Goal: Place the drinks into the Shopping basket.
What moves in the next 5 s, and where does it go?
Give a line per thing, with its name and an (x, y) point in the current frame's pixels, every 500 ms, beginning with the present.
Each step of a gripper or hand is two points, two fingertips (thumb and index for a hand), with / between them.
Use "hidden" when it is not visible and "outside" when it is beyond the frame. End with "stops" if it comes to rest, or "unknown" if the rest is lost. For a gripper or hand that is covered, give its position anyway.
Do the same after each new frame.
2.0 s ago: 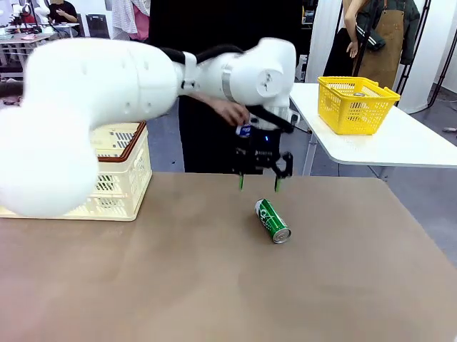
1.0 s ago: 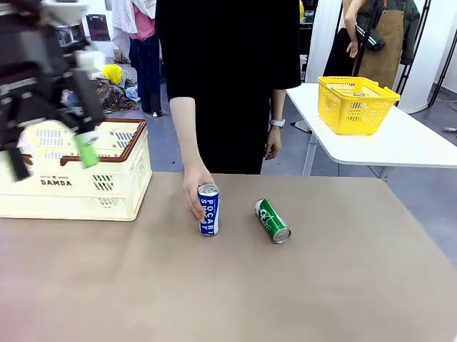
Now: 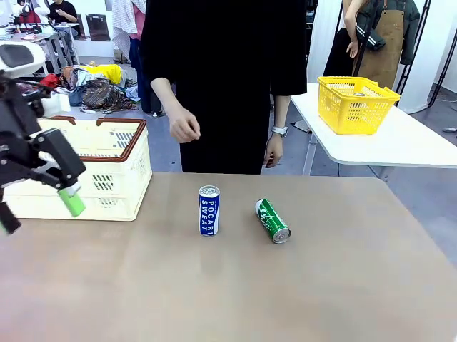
human hand on the left: (199, 133)/(197, 138) (188, 151)/(183, 153) (188, 156)/(183, 158) (188, 161)/(184, 163) (190, 163)/(186, 165) (189, 161)/(185, 163) (182, 161)/(178, 163) stops
robot's left gripper: (73, 216)/(14, 232) (178, 153)/(127, 172) (266, 168)/(225, 174) (299, 202)/(263, 200) (301, 196)/(267, 198) (293, 199)/(262, 200) (287, 211)/(259, 214) (276, 215)/(247, 220) (271, 220)/(244, 225) (271, 220)/(245, 224) (266, 223)/(252, 226)

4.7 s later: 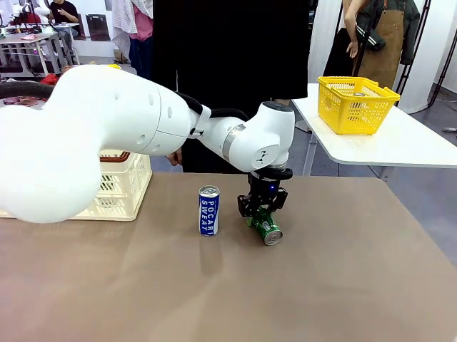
green soda can: (266, 225) (267, 224) (268, 222) (275, 189) (263, 178) (257, 183) (230, 152) (135, 107) (53, 115) (39, 124) (43, 124)
robot's left gripper: (269, 220)/(249, 224) (264, 225)/(252, 227) (264, 225)/(253, 227) (282, 190)/(268, 191) (275, 192)/(260, 185) (274, 193)/(259, 186) (268, 176)/(255, 169) (161, 102)/(148, 98) (64, 128)/(47, 127) (60, 131)/(44, 130) (64, 133)/(49, 133)

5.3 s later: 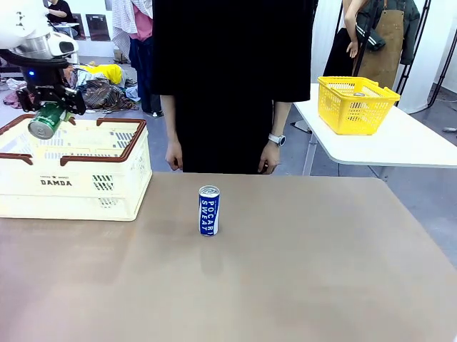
green soda can: (49, 120) (52, 134) (55, 149) hidden hidden hidden (91, 194) (96, 194) stops
robot's left gripper: (69, 127)/(55, 126) (74, 146)/(61, 146) (74, 156)/(62, 155) (73, 164)/(61, 163) (74, 172)/(62, 172) (77, 173)/(58, 173) (80, 170)/(53, 170) (78, 159)/(50, 158) (63, 101)/(30, 103) (16, 115)/outside outside

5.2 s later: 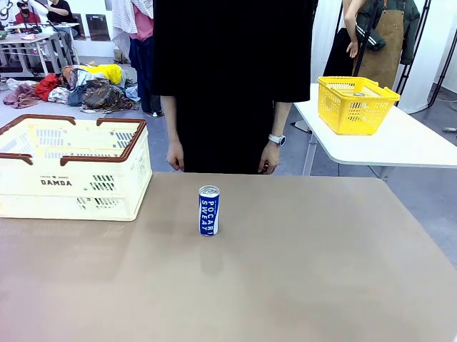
blue Pocari Sweat can: (357, 109) (357, 109) (357, 109) (357, 109) (357, 109) (357, 109) (357, 109) (357, 109) (357, 109) (357, 104) (357, 97)
human hand on the left: (184, 169)/(179, 171) (184, 169)/(179, 171) (184, 169)/(179, 171) (184, 169)/(179, 171) (184, 169)/(179, 172) (185, 170)/(180, 172) (186, 170)/(182, 172) (208, 171)/(203, 175) (224, 171)/(219, 176) (221, 171)/(217, 175) (216, 170)/(212, 174)
human hand with wristwatch on the right: (258, 172)/(263, 174) (259, 172)/(263, 174) (259, 172)/(264, 174) (259, 172)/(264, 174) (259, 172)/(264, 174) (260, 171)/(264, 174) (261, 170)/(264, 173) (280, 145)/(286, 148) (325, 92)/(334, 92) (345, 79)/(354, 80) (350, 86)/(356, 90)
robot's left gripper: outside outside outside outside outside outside outside (87, 157)/(61, 172) (149, 174)/(120, 182) (145, 173)/(115, 182) (215, 159)/(178, 167)

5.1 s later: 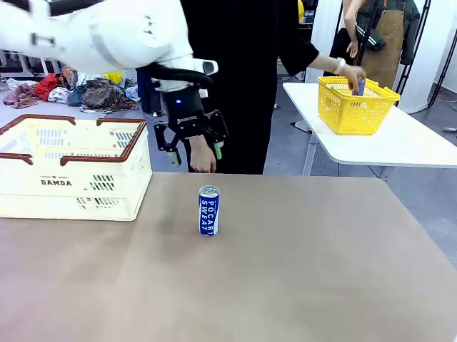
blue Pocari Sweat can: (357, 95) (343, 97) (291, 163) (274, 212) (279, 224) stops
human hand on the left: (215, 170)/(211, 174) (200, 169)/(196, 172) (184, 165)/(180, 166) (177, 160)/(173, 162) (177, 159)/(173, 160) (178, 161)/(174, 163) (181, 162)/(177, 165) (187, 161)/(182, 163) (191, 159)/(187, 162) (190, 160)/(186, 162) (186, 161)/(182, 163)
human hand with wristwatch on the right: (351, 88)/(357, 92) (332, 86)/(353, 89) (283, 145)/(300, 156) (268, 190)/(282, 206) (274, 197)/(293, 213) (283, 170)/(294, 179) (276, 158)/(279, 162) (268, 166)/(271, 169) (269, 168)/(273, 172) (269, 168)/(272, 172) (264, 168)/(267, 172)
robot's left gripper: (219, 159)/(182, 165) (230, 175)/(195, 178) (218, 165)/(183, 172) (136, 130)/(102, 152) (60, 159)/(42, 189) (73, 166)/(54, 196) (176, 154)/(141, 173) (210, 168)/(175, 171) (226, 181)/(192, 183) (220, 197)/(187, 199) (225, 207)/(192, 209)

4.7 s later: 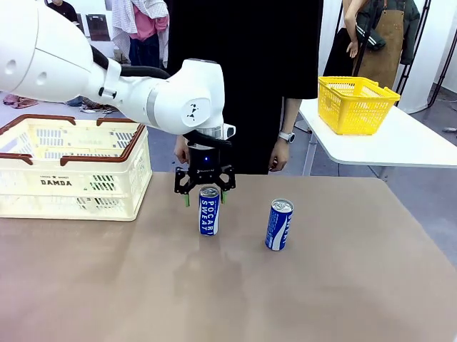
blue Pocari Sweat can: (208, 211) (208, 211) (209, 211) (204, 192) (193, 153) (193, 144) (177, 130) (127, 135) (77, 139) (39, 145) (47, 151)
human hand on the left: (189, 160)/(185, 162) (184, 162)/(179, 164) (180, 162)/(176, 165) (179, 162)/(175, 164) (178, 162)/(175, 164) (178, 165)/(174, 167) (178, 165)/(174, 168) (177, 166)/(173, 169) stops
human hand with wristwatch on the right: (269, 167)/(272, 171) (261, 169)/(263, 173) (257, 169)/(260, 172) (257, 167)/(260, 171) (257, 166)/(260, 170) (255, 168)/(258, 171) (253, 170)/(257, 173) stops
robot's left gripper: (222, 202)/(189, 204) (226, 208)/(193, 211) (221, 212)/(200, 213) (218, 202)/(198, 204) (206, 146)/(182, 147) (208, 148)/(183, 149) (186, 106)/(163, 110) (104, 65)/(81, 71) (25, 105)/(1, 112) (52, 143)/(31, 152) (60, 149)/(39, 158)

